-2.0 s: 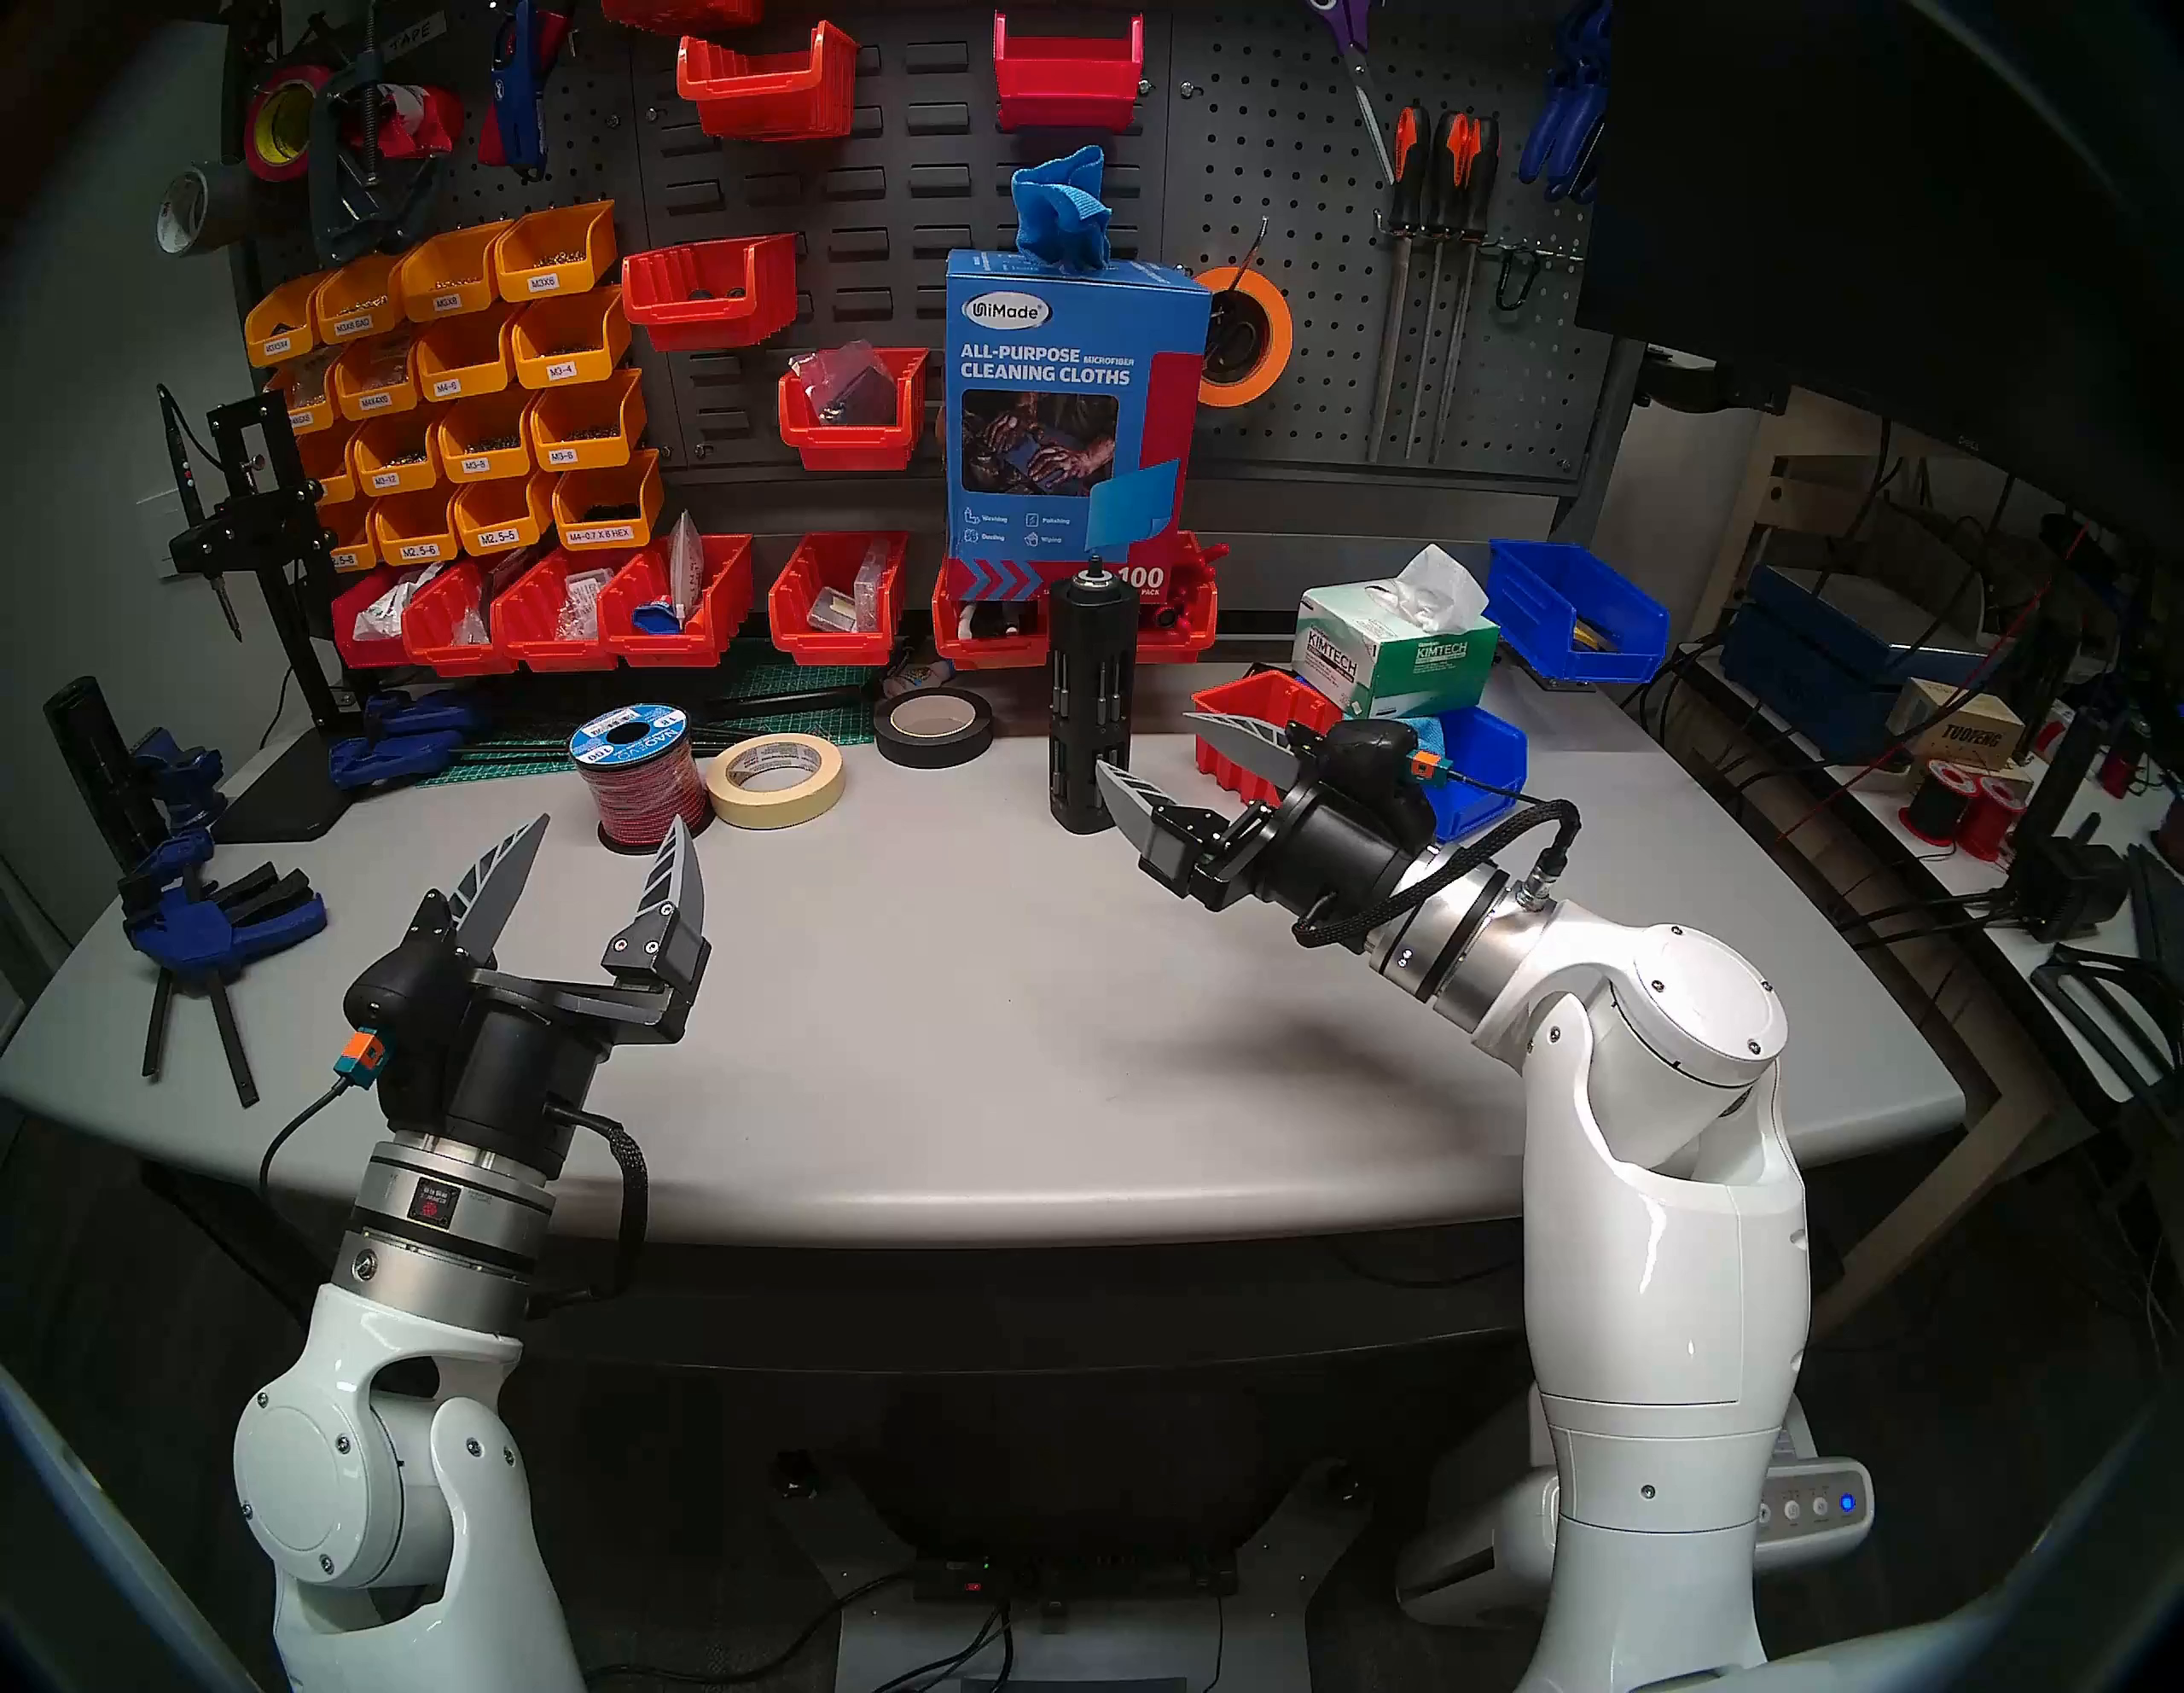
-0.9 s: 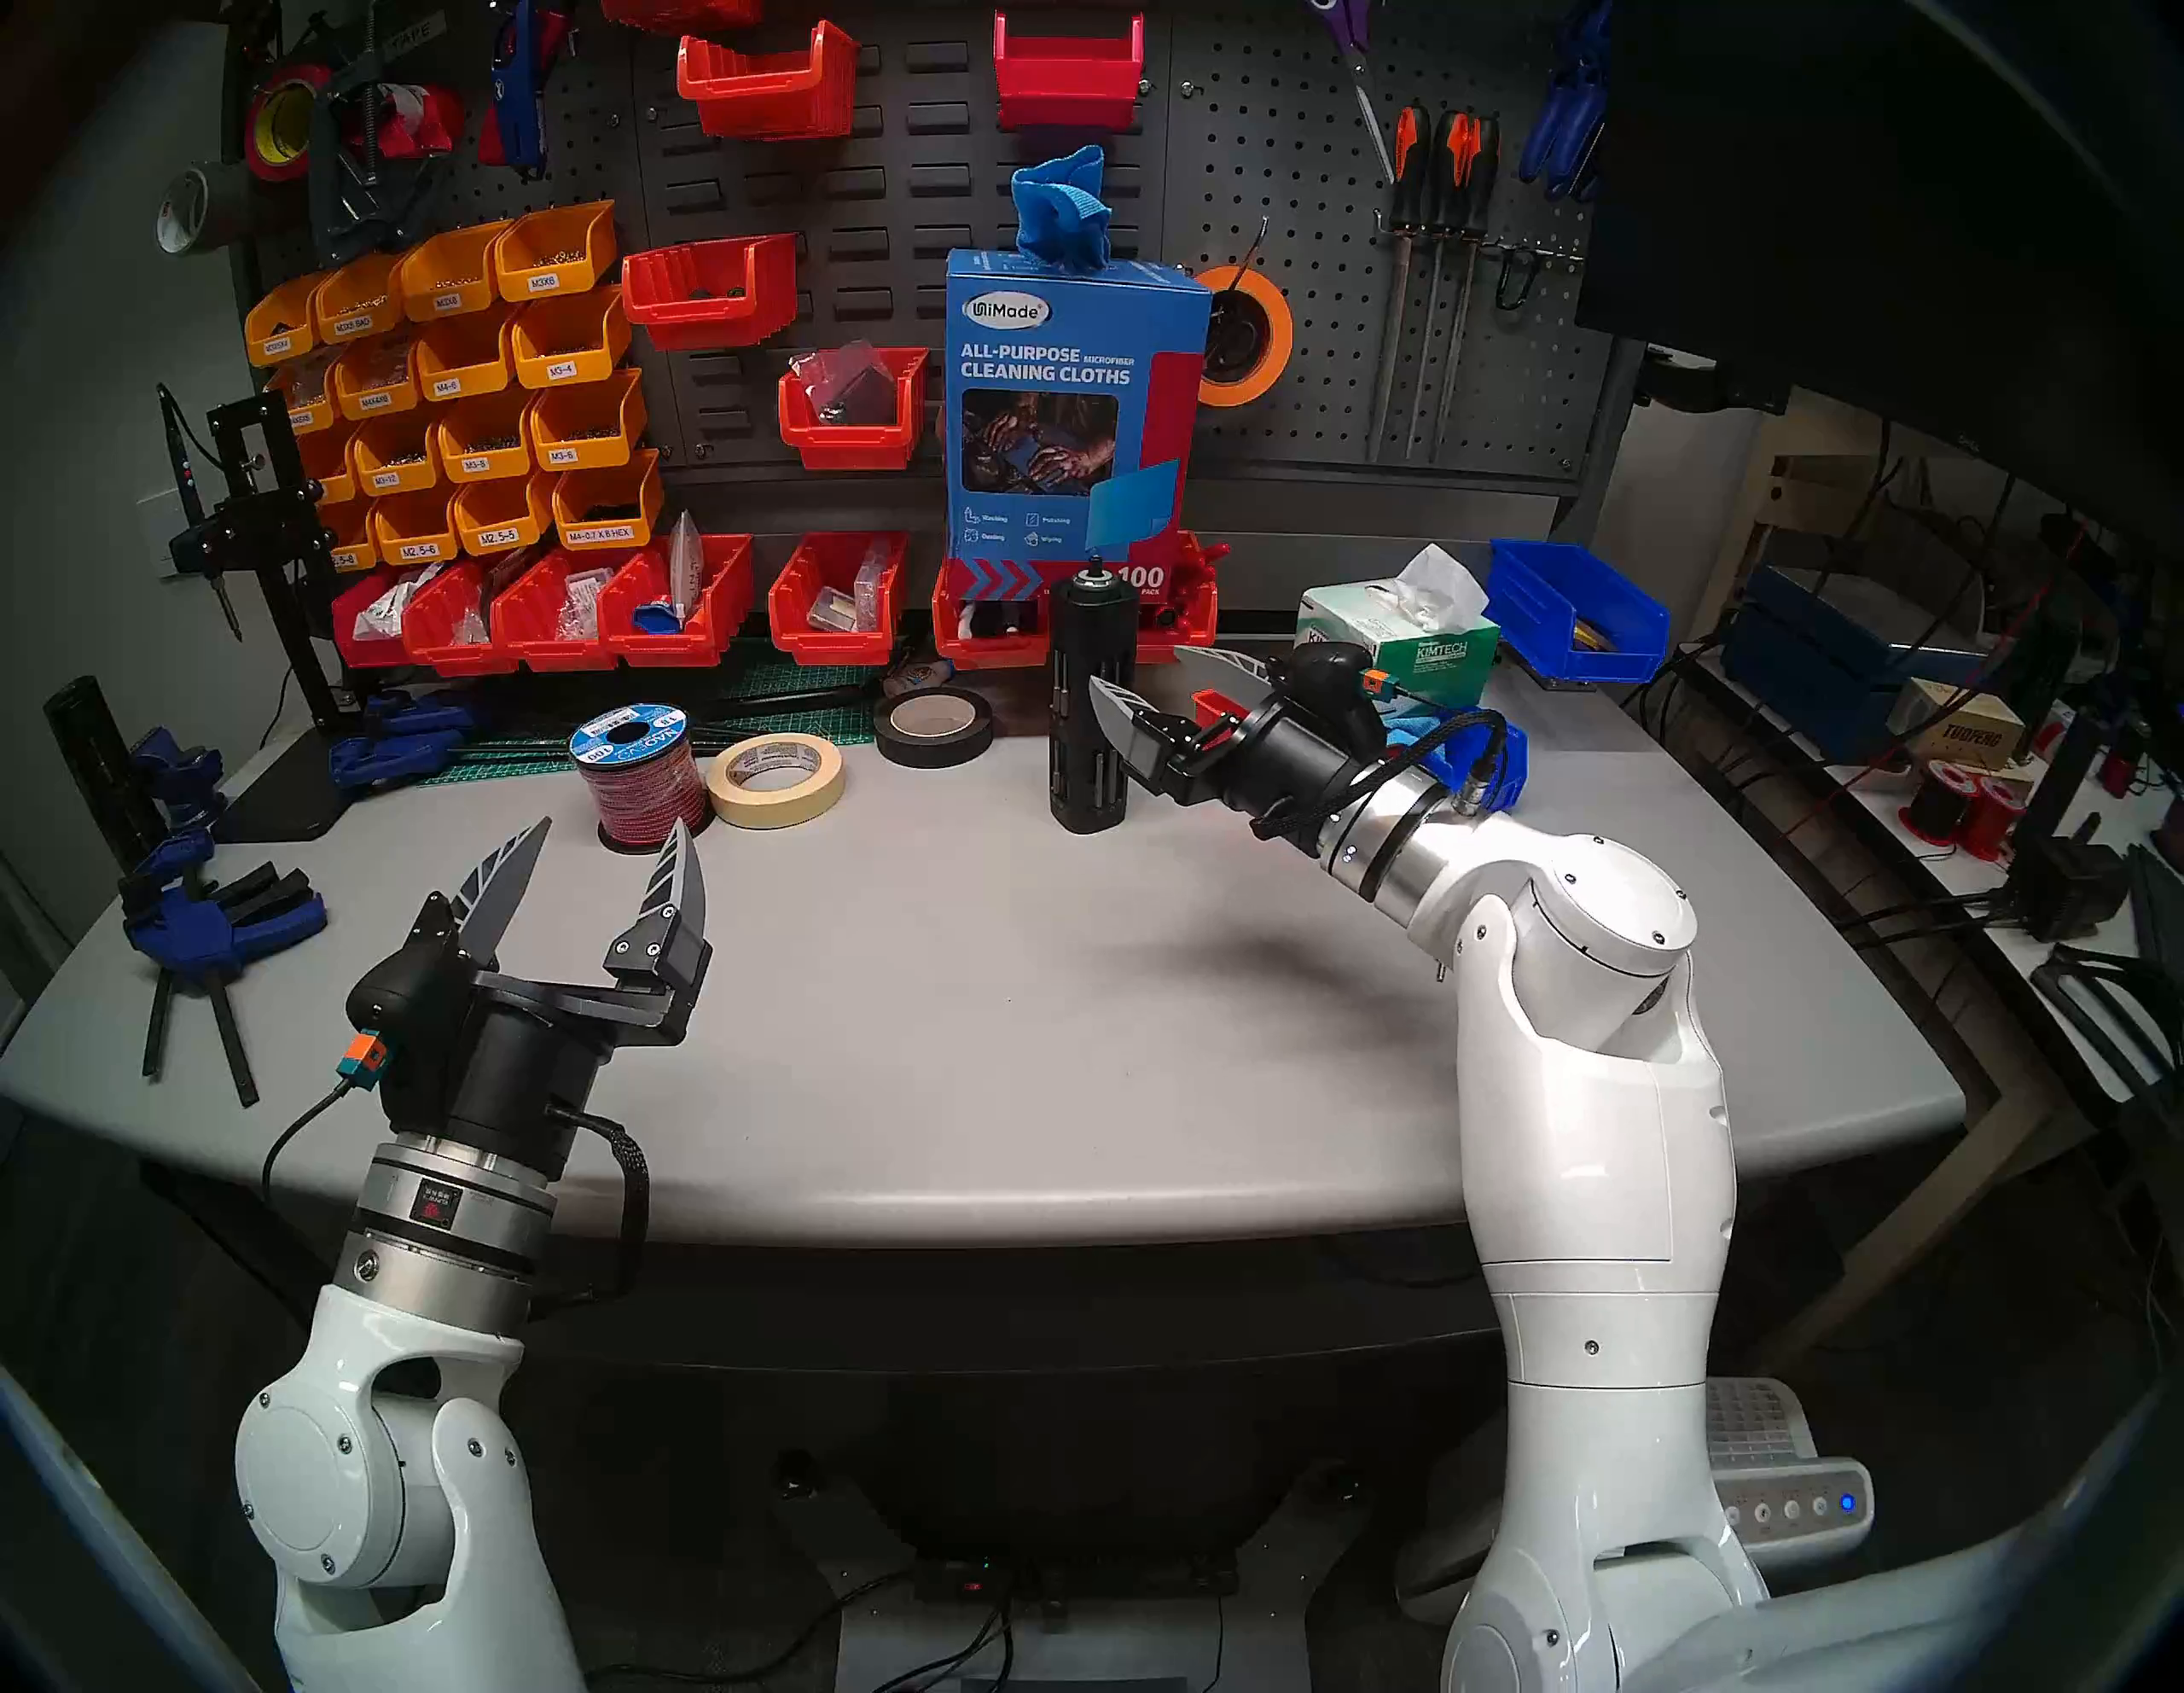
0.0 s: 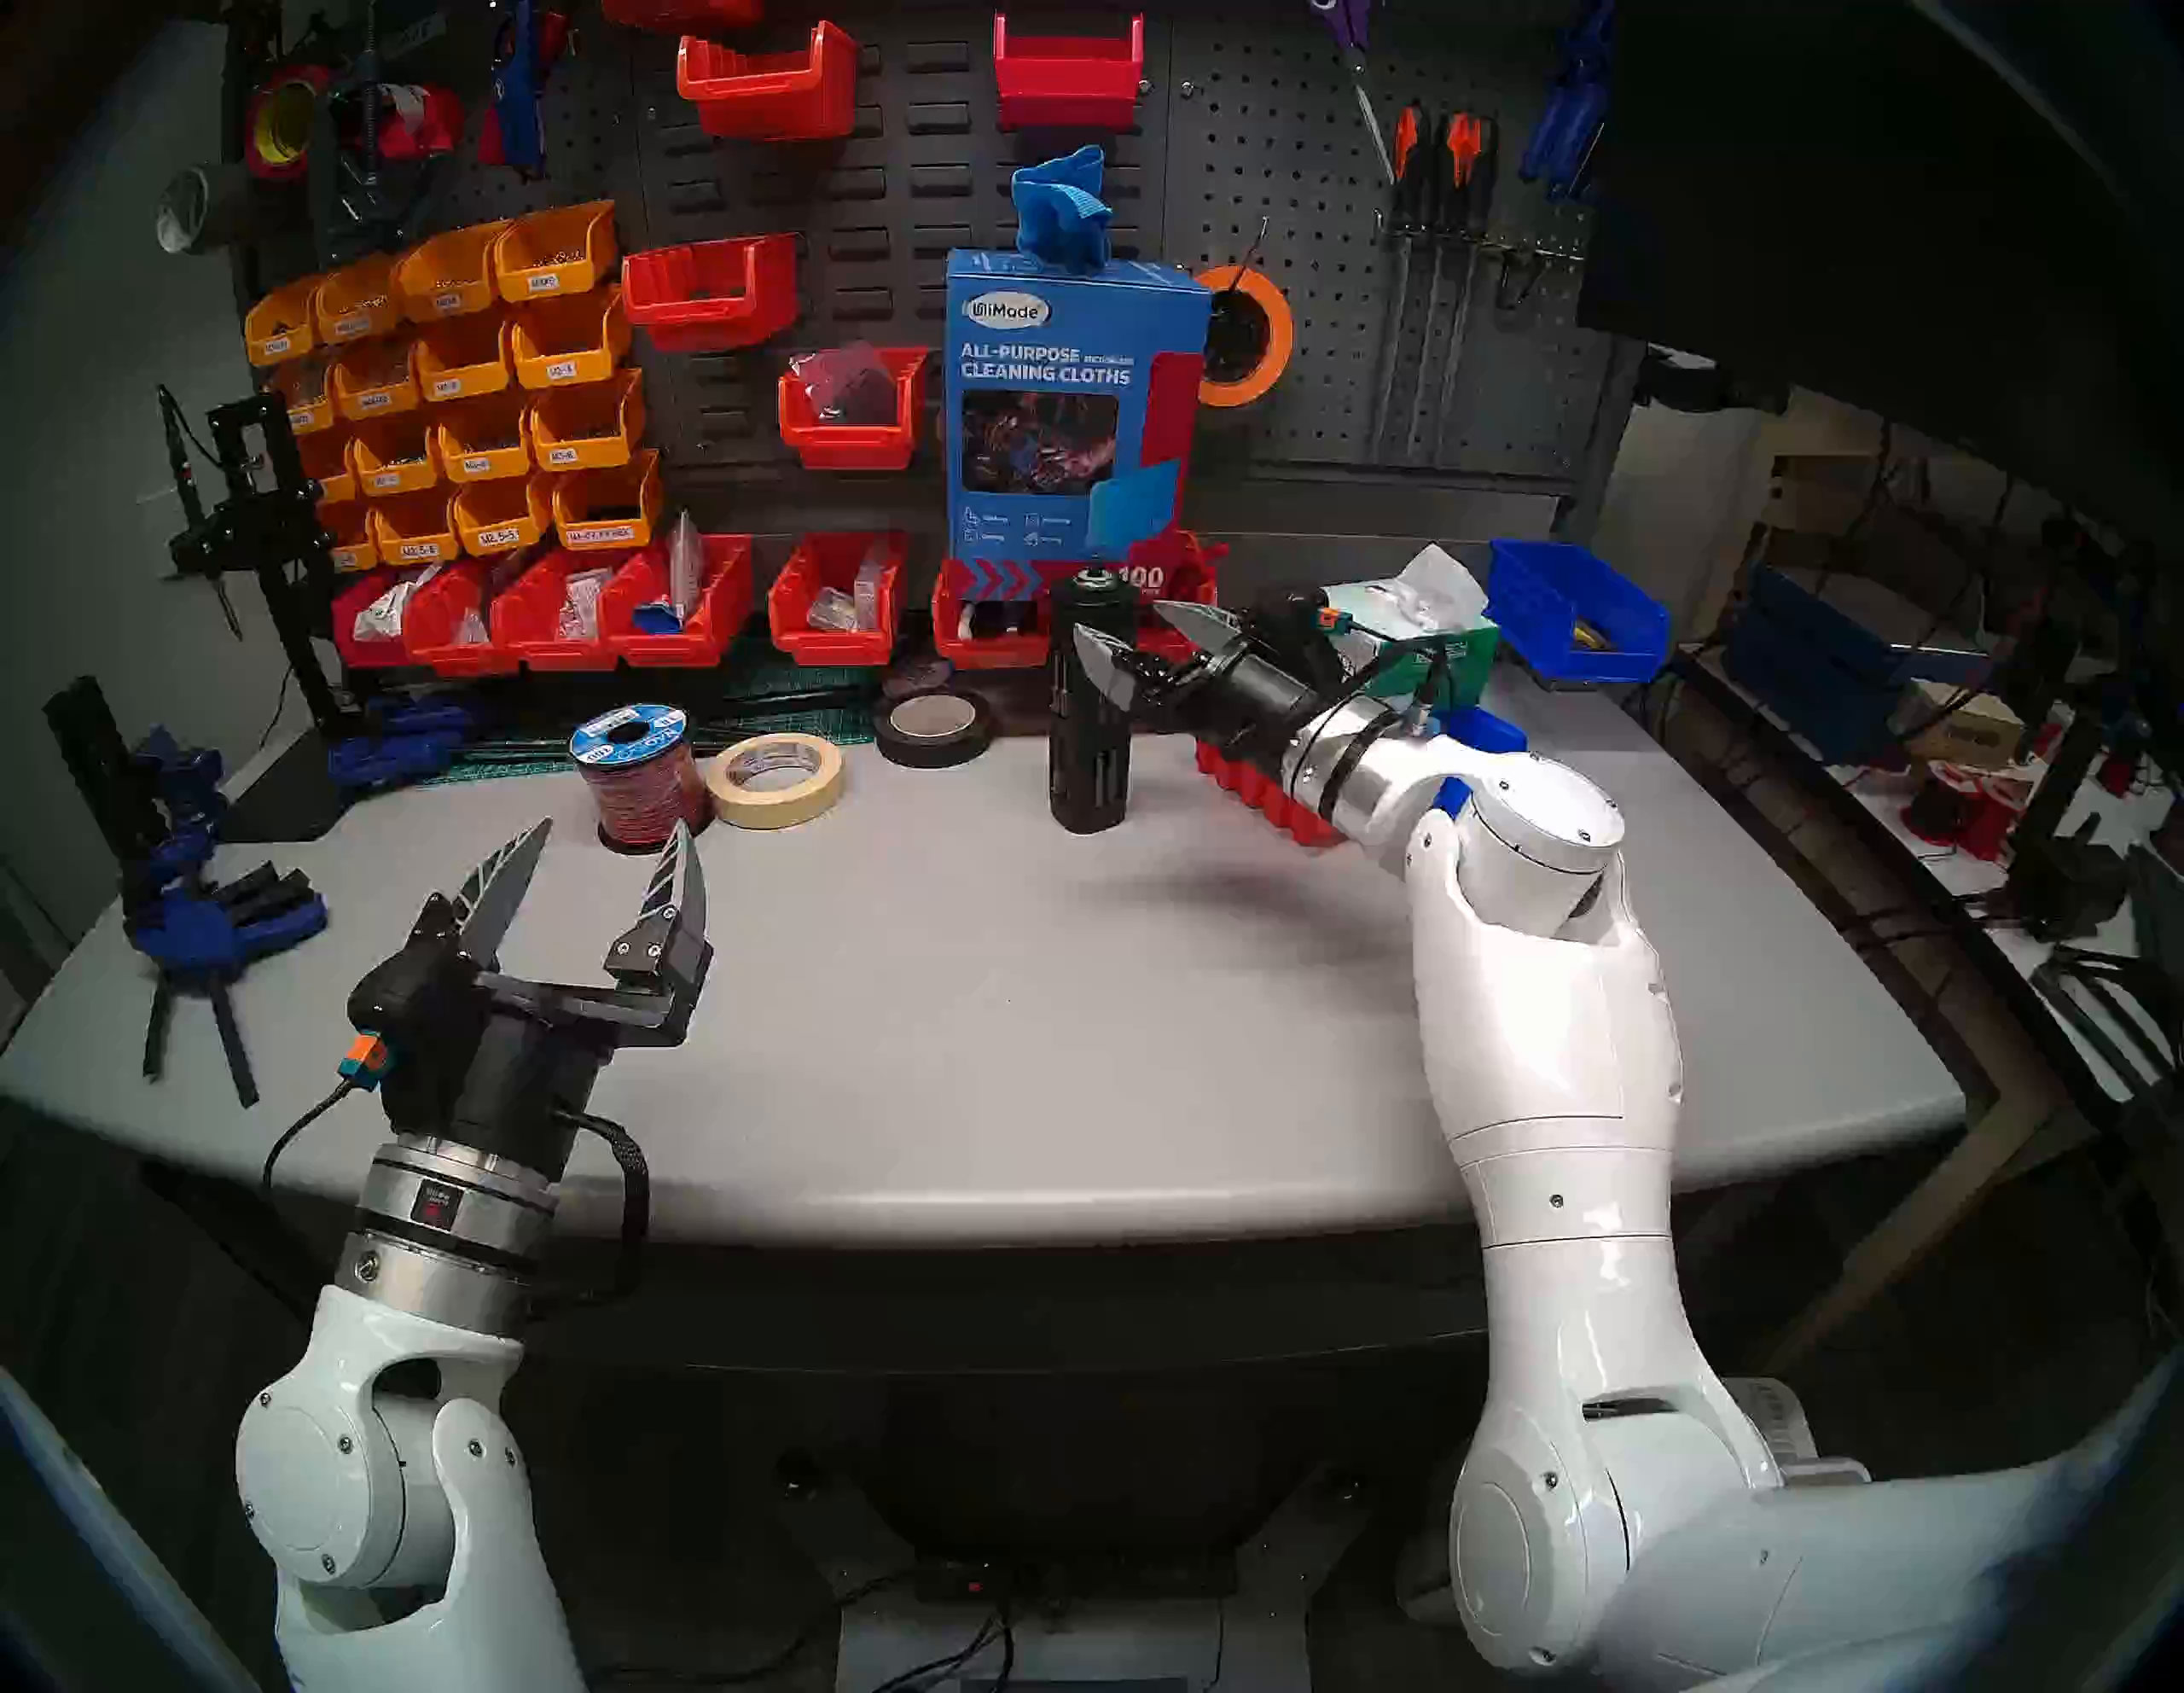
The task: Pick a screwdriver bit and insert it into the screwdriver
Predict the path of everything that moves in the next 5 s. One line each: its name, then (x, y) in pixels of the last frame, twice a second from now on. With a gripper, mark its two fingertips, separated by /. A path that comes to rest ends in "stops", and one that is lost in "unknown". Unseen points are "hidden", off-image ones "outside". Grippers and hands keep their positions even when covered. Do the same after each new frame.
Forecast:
black screwdriver handle: (1089, 700) (1089, 700) (1089, 700) (1089, 700) (1089, 703) (1054, 724) (983, 758) (925, 799) (900, 823) stops
robot's right gripper: (1198, 632)/(1123, 658) (1174, 620)/(1105, 646) (1154, 611)/(1088, 639) (1143, 614)/(1080, 643) (1140, 617)/(1096, 636) (1110, 633)/(1080, 647) (1036, 661)/(1010, 679) (968, 693)/(943, 714) (943, 717)/(919, 741) (931, 727)/(907, 755) (940, 729)/(907, 769)

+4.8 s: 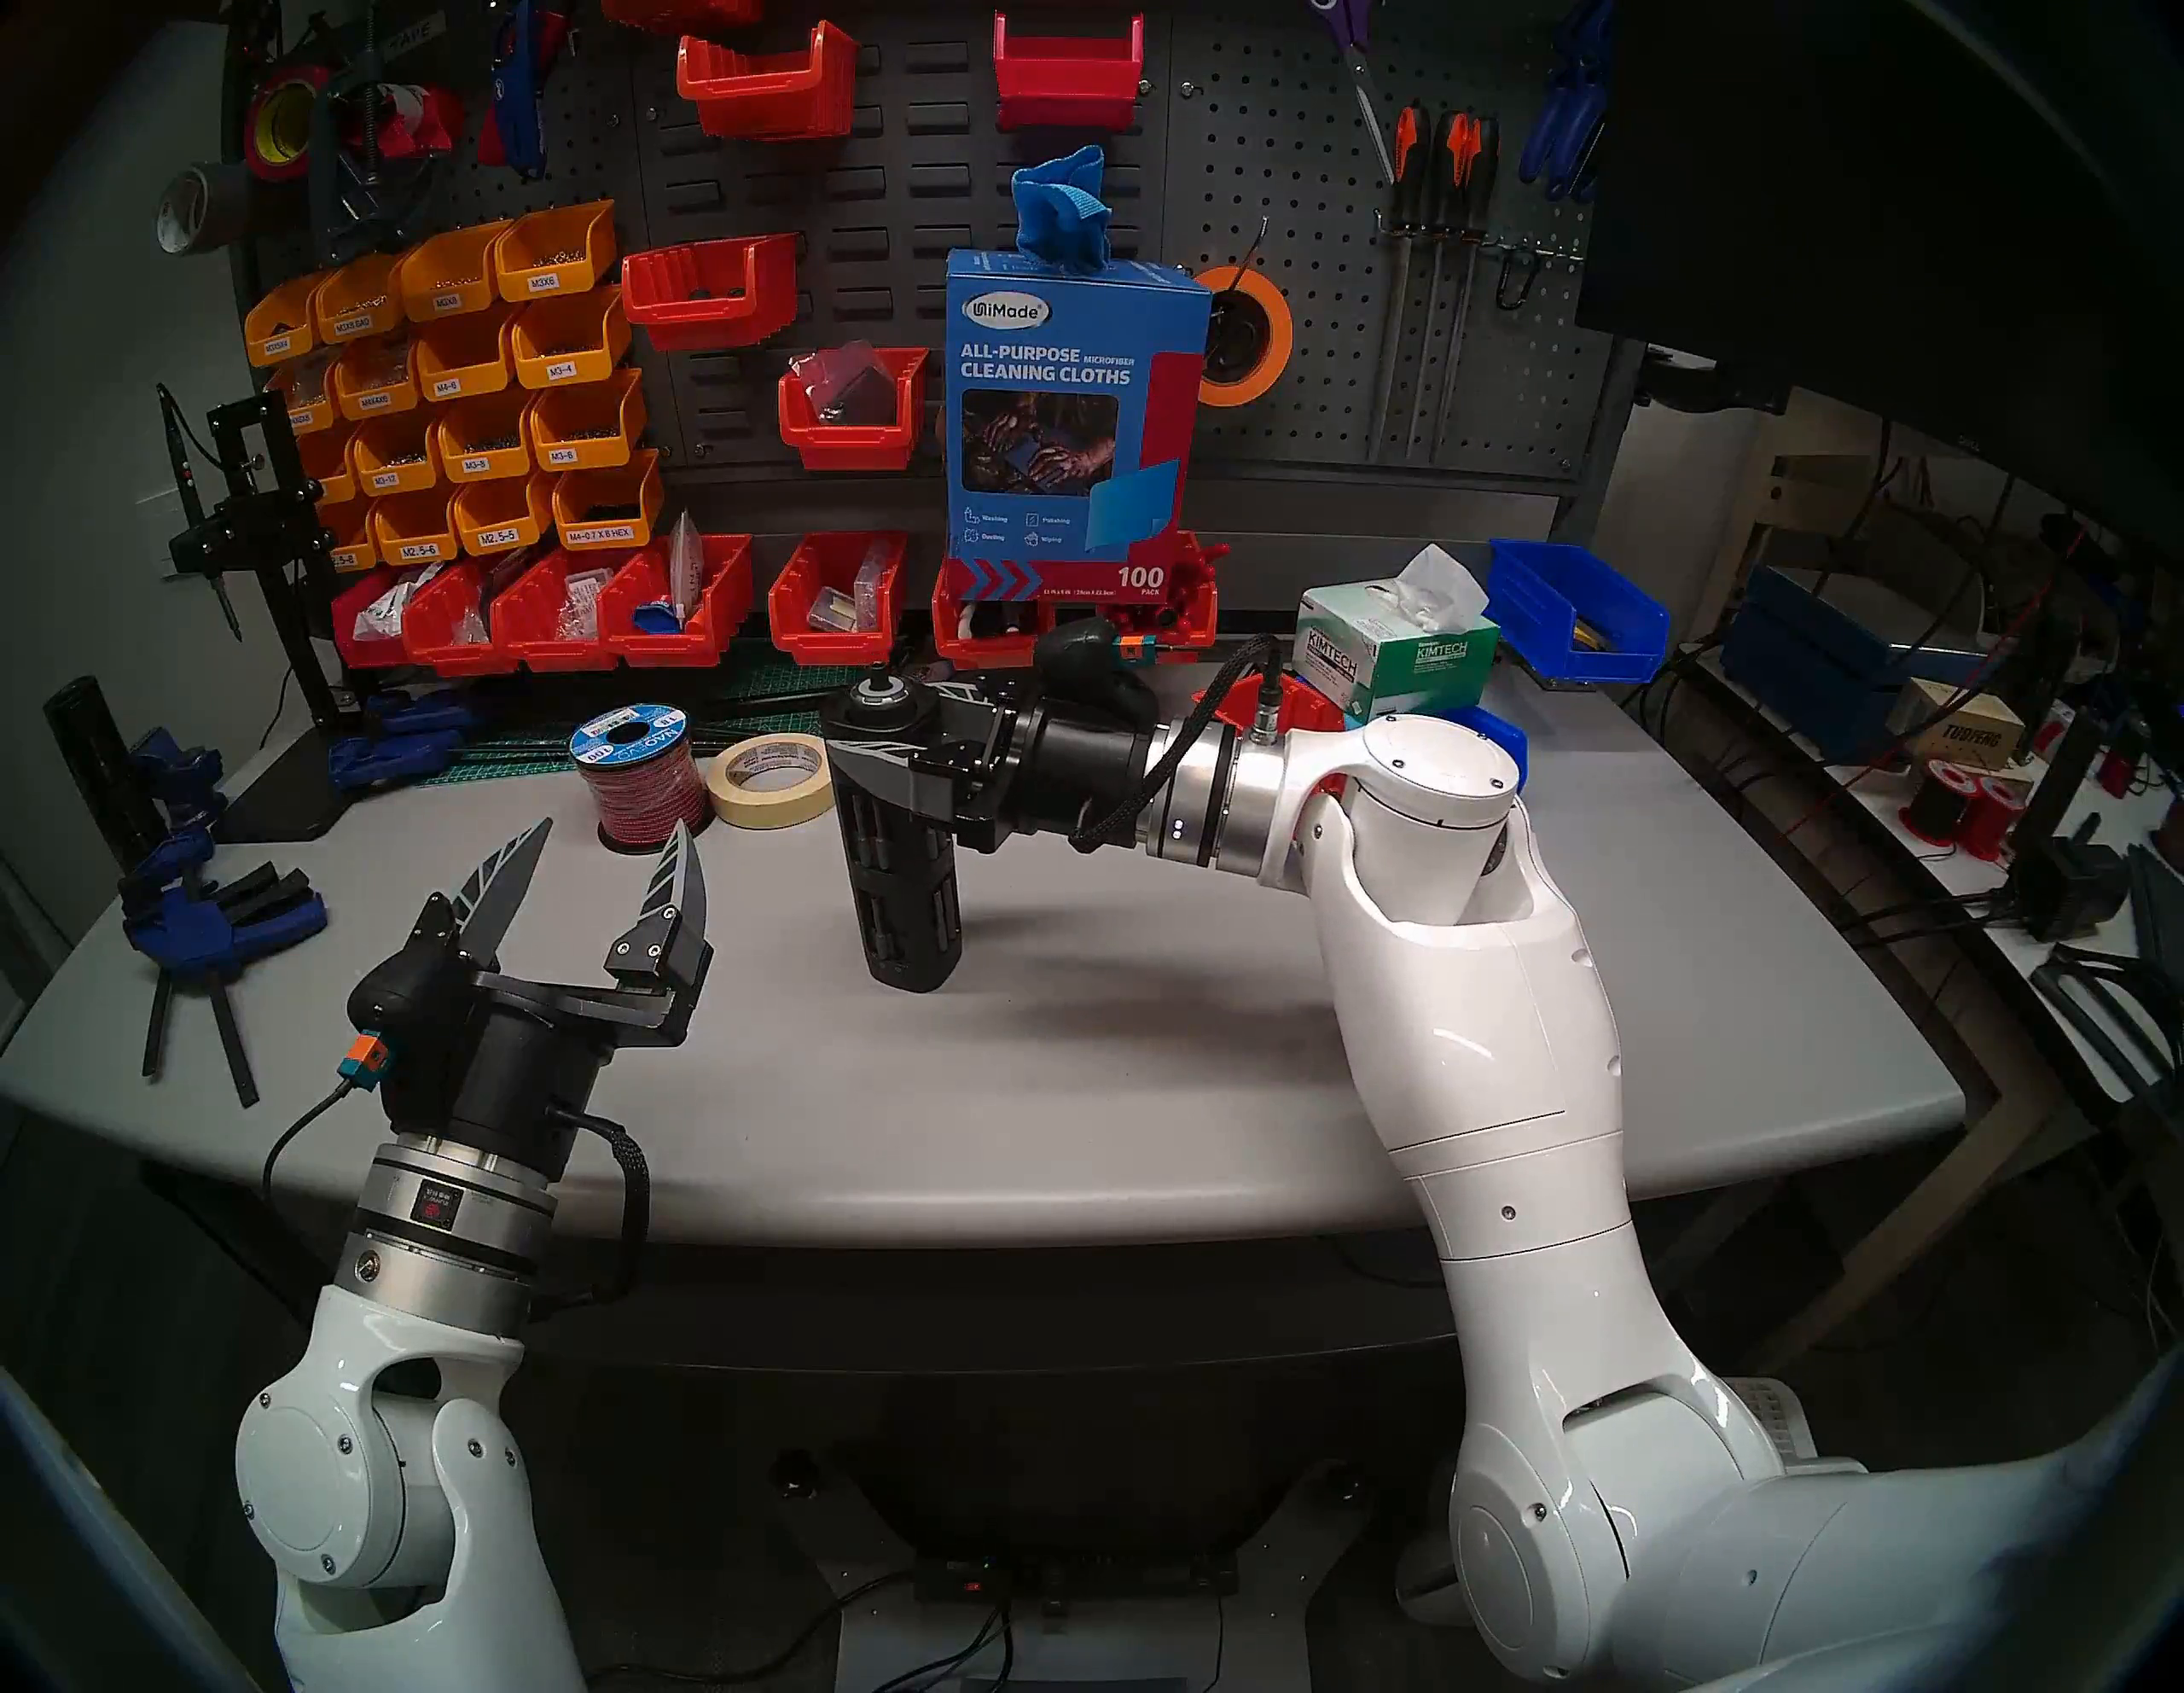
robot's right gripper: (937, 726)/(908, 762) (952, 722)/(906, 779) (961, 671)/(909, 740) (1035, 575)/(971, 650) (1146, 585)/(1067, 653) (1156, 610)/(1076, 668) (1109, 654)/(1024, 720) (1108, 713)/(1018, 779) (1115, 762)/(1028, 823) (1097, 793)/(1015, 852) (1103, 782)/(1022, 839)

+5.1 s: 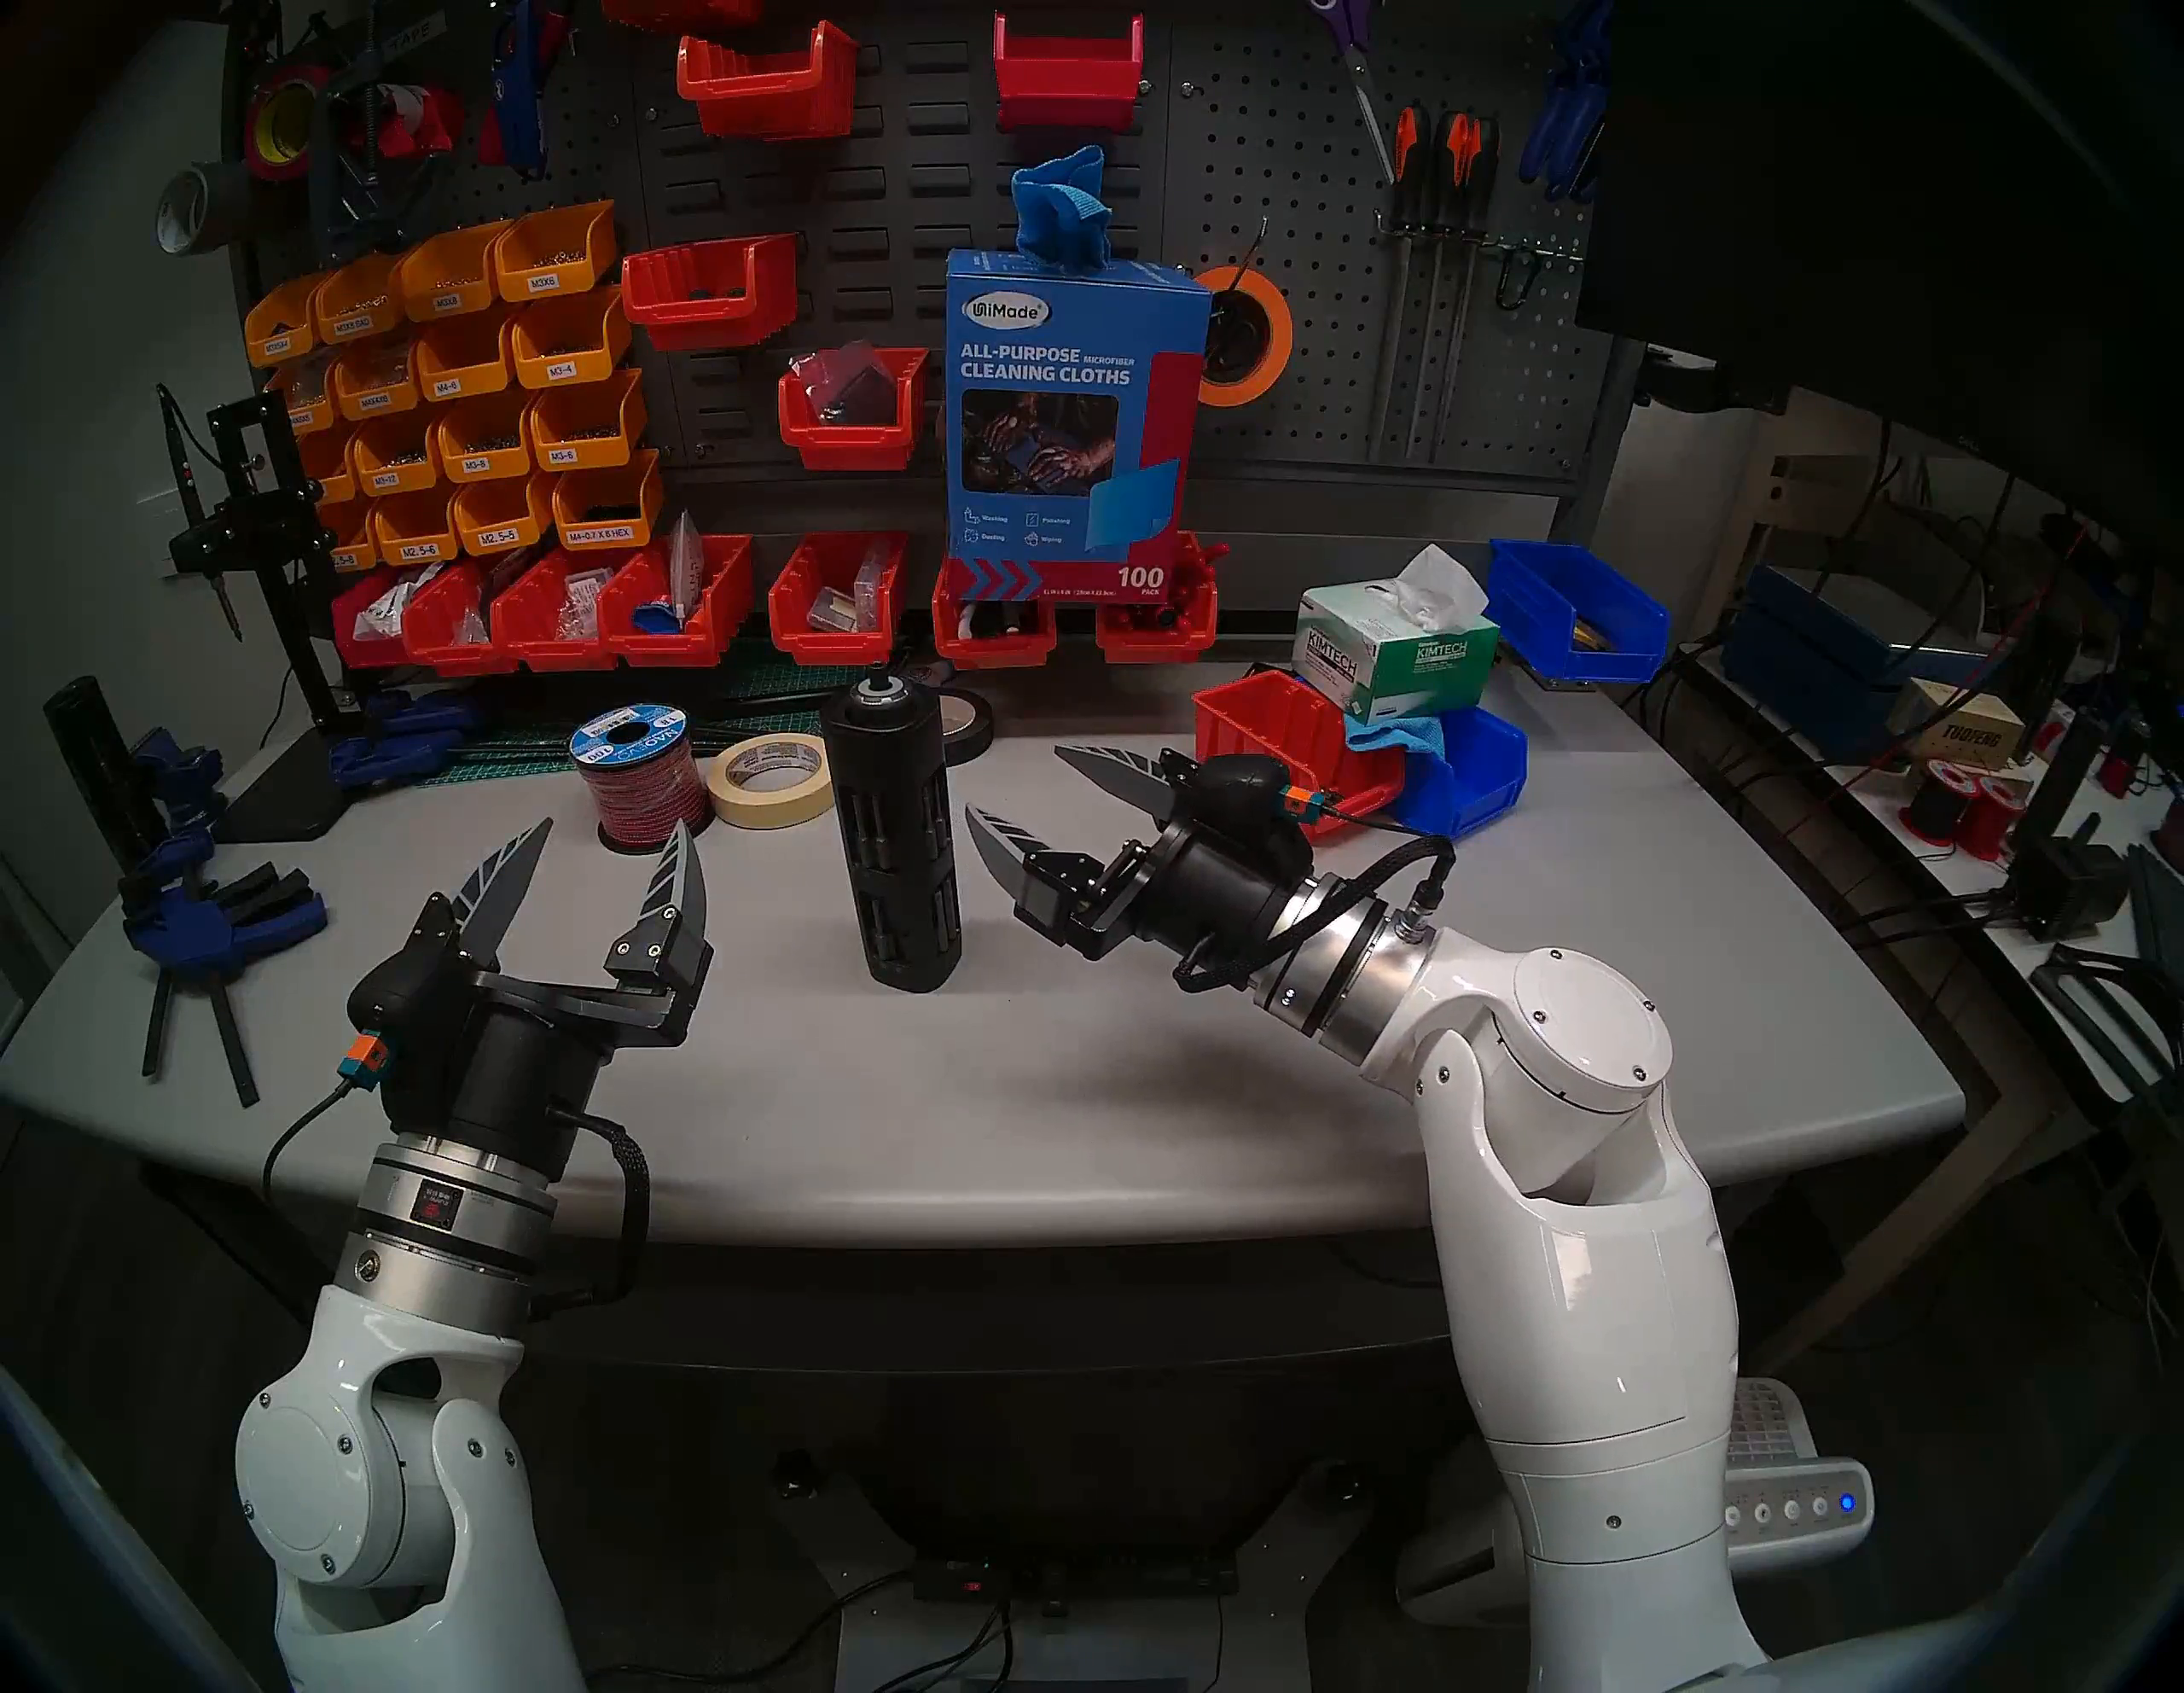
robot's right gripper: (1105, 785)/(1025, 844) (1125, 831)/(1054, 898) (1089, 871)/(1023, 937) (1051, 883)/(1033, 901) (1031, 897)/(1013, 917) (1020, 900)/(1003, 918) stops

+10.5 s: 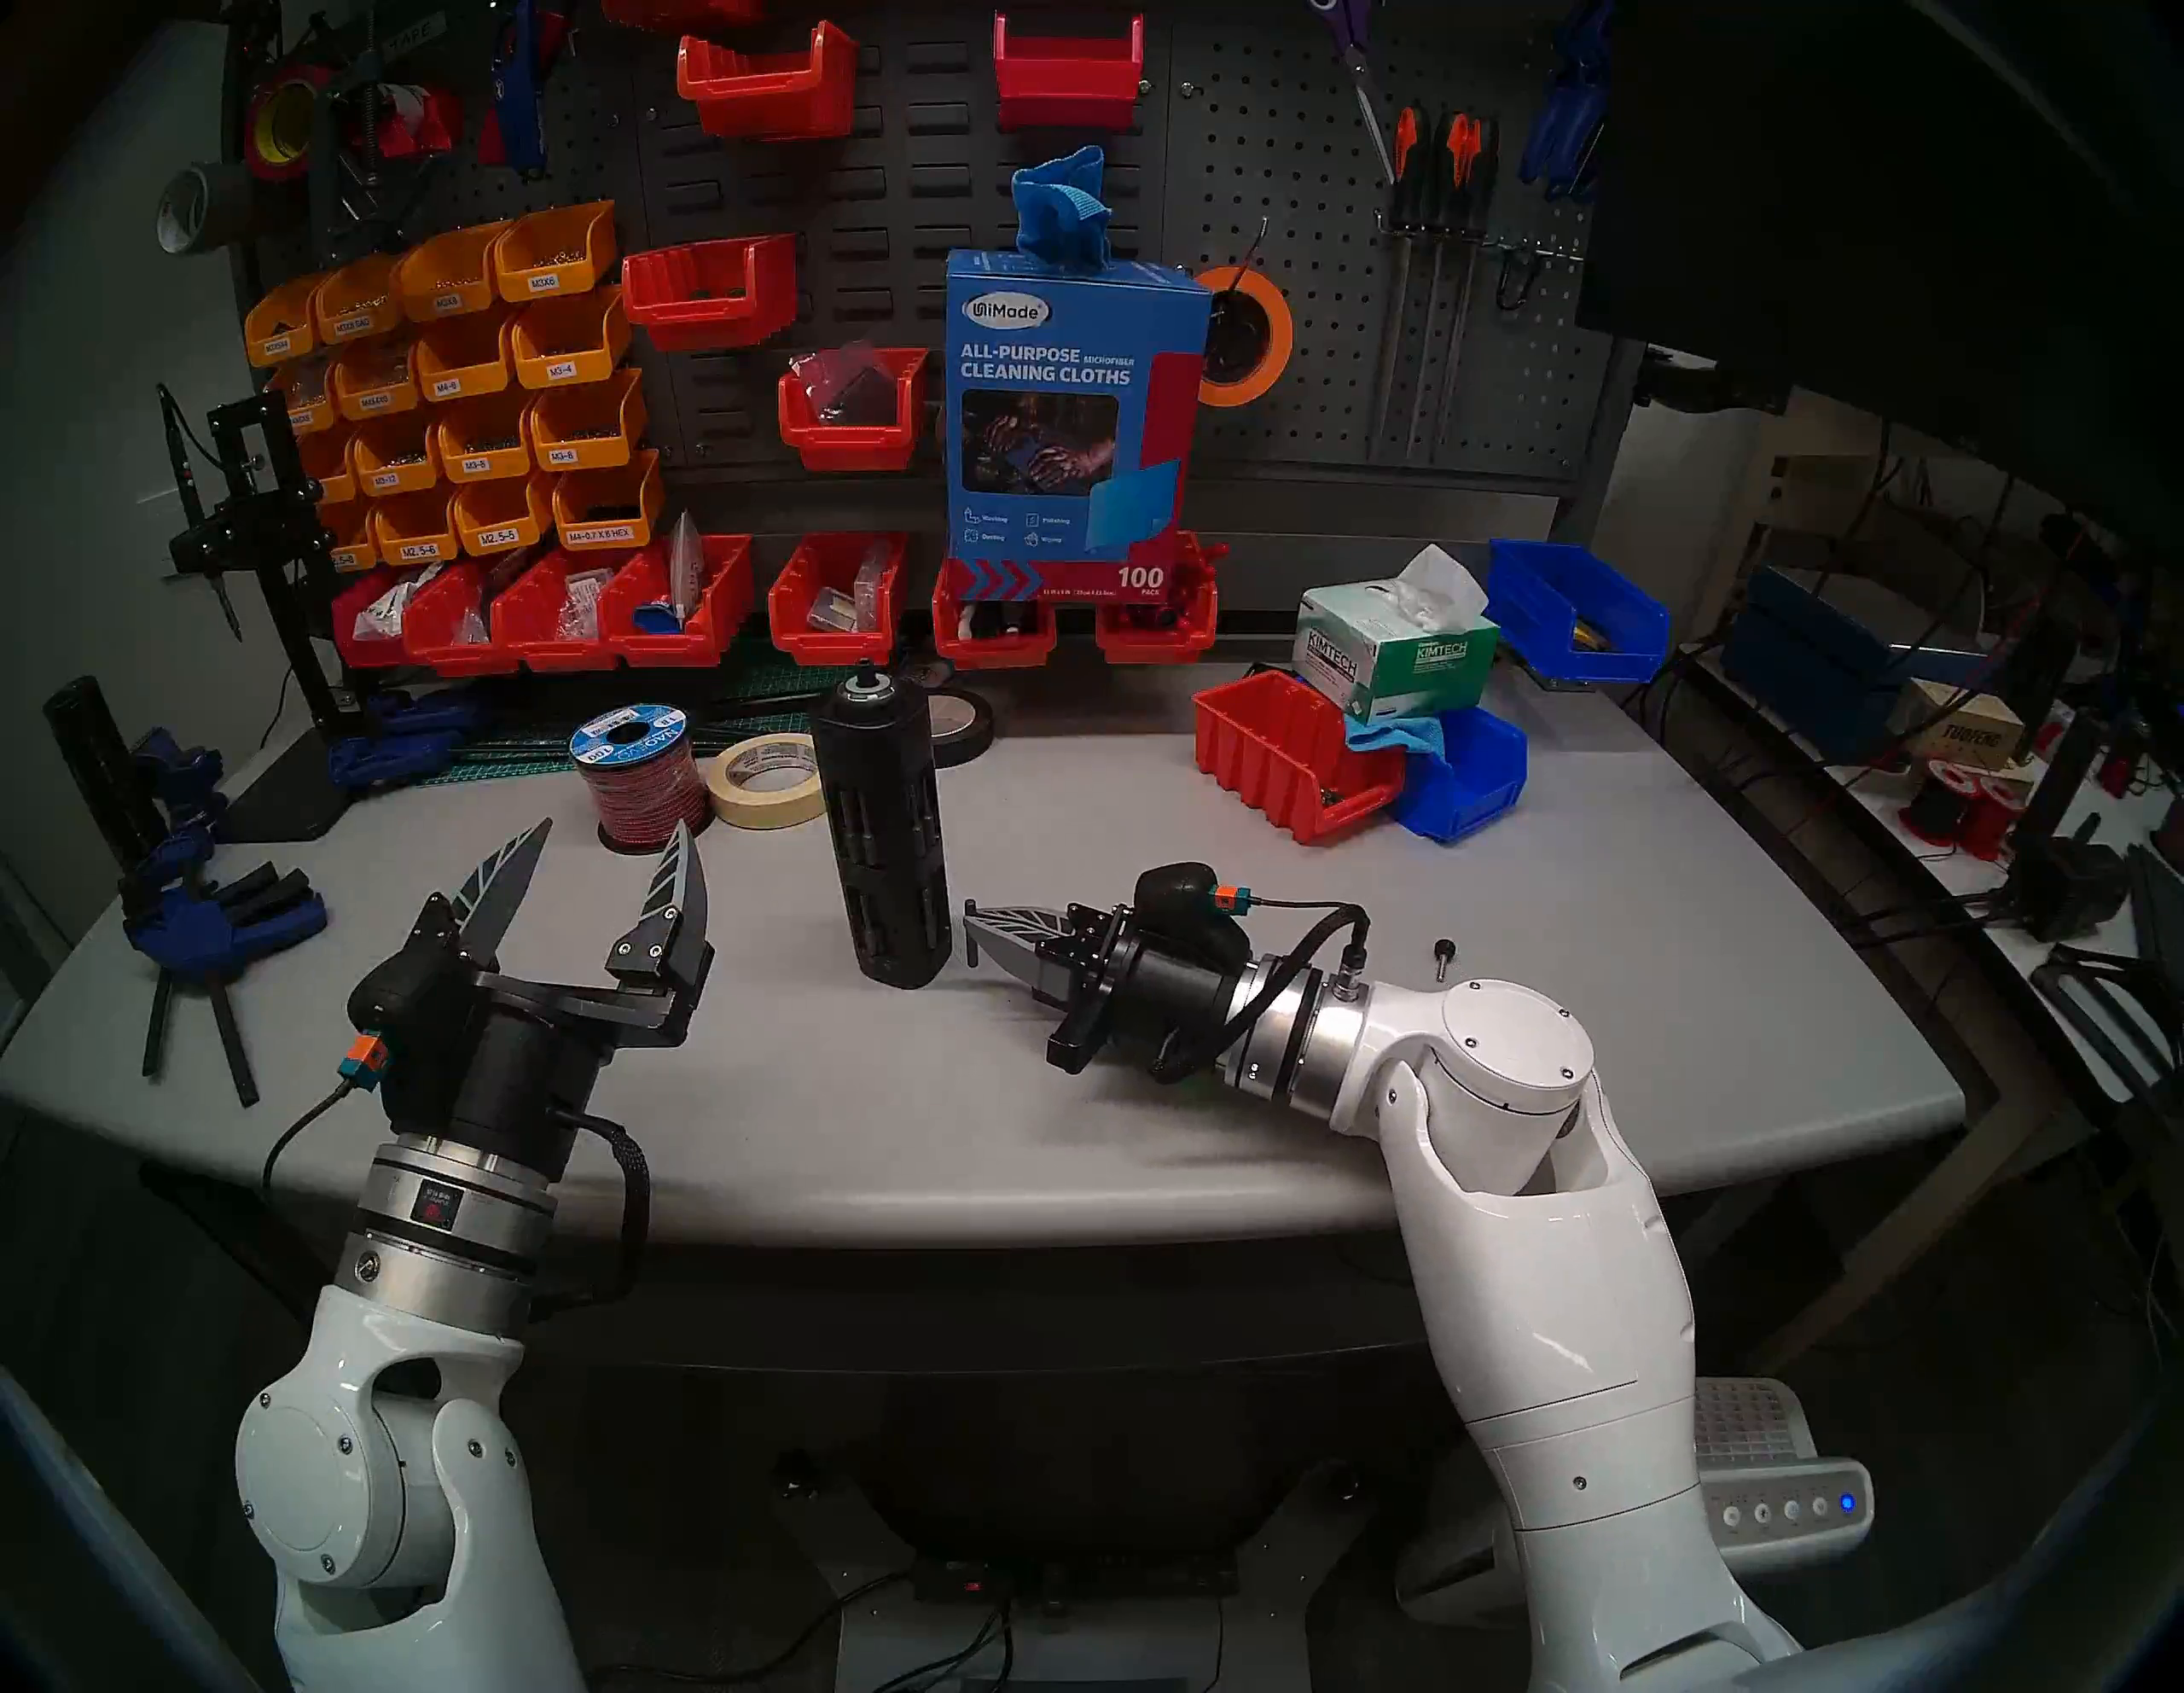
screwdriver bit: (973, 932) (973, 903) (971, 866) (961, 794) (951, 721) (927, 665) (901, 611) (887, 604) (880, 597) (868, 605) (861, 612)
robot's right gripper: (1028, 944)/(1026, 946) (1047, 947)/(1045, 949) (1043, 892)/(1041, 894) (1046, 809)/(1044, 811) (1047, 737)/(1045, 739) (1014, 684)/(1012, 686) (991, 624)/(989, 626) (977, 605)/(975, 607) (966, 602)/(964, 604) (959, 602)/(957, 604) (939, 611)/(938, 613)

